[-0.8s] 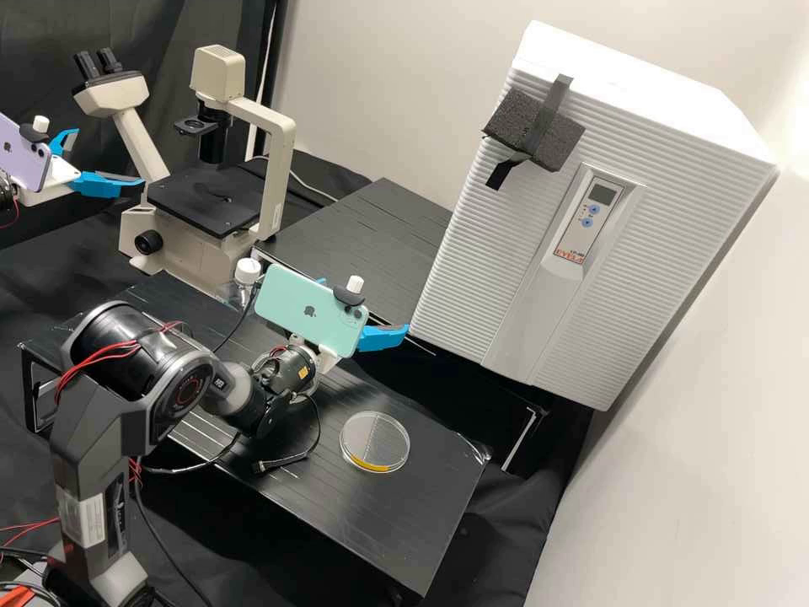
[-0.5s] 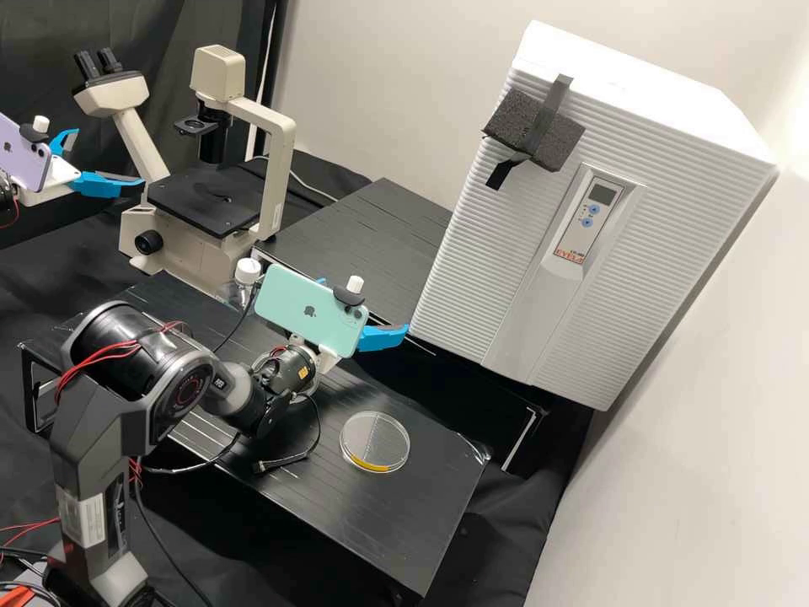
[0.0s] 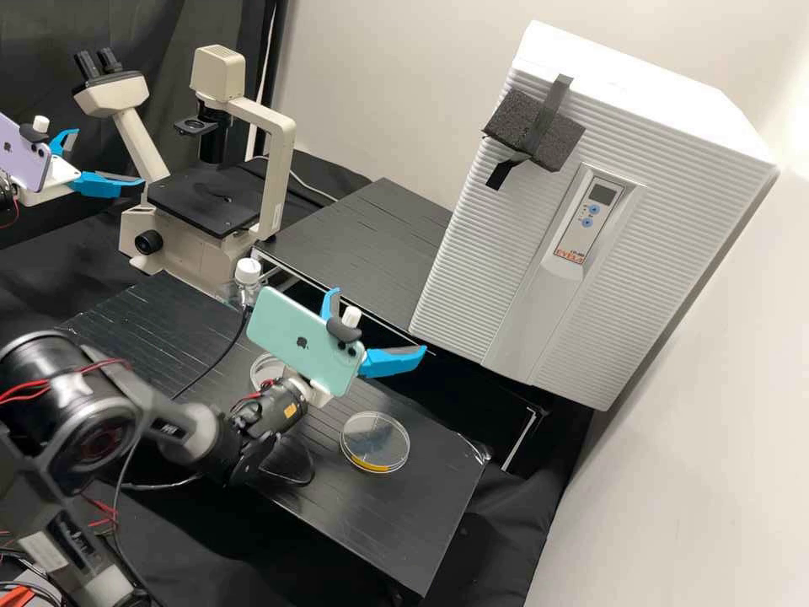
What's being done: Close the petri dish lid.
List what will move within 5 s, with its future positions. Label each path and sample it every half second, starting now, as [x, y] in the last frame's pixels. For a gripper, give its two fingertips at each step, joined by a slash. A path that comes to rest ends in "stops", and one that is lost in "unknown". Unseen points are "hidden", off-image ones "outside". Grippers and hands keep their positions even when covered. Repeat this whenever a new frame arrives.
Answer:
clear petri dish lid: [375, 441] [375, 441] [375, 441] [375, 441] [375, 441] [375, 441] [375, 441] [374, 437] [372, 435] [364, 431] [357, 426]
robot's right gripper: [420, 358]/[339, 299] [416, 423]/[338, 352] [409, 443]/[332, 374] [410, 452]/[335, 387] [418, 457]/[342, 390] [417, 464]/[343, 398] [408, 451]/[354, 404] [408, 449]/[355, 401] [408, 447]/[355, 399] [405, 443]/[352, 391] [409, 445]/[335, 377]

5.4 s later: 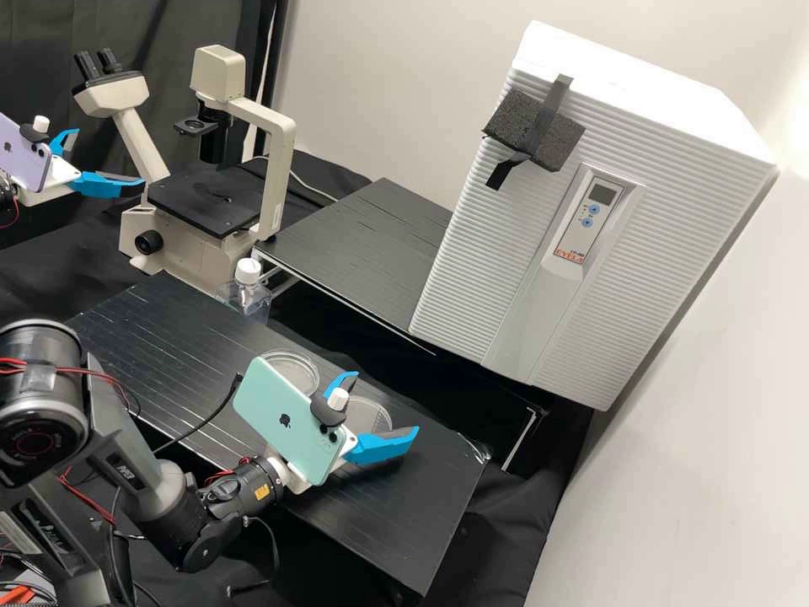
clear petri dish lid: [358, 425] [358, 425] [358, 425] [358, 425] [359, 424] [360, 424] [362, 424] [334, 404] [307, 385] [286, 369] [293, 375]
robot's right gripper: [415, 447]/[341, 378] [414, 446]/[337, 380] [407, 457]/[329, 393] [397, 449]/[341, 404] [395, 446]/[338, 401] [396, 443]/[339, 398] [400, 438]/[344, 391] [359, 364]/[292, 326] [314, 349]/[244, 327] [326, 366]/[259, 342] [331, 372]/[262, 351]

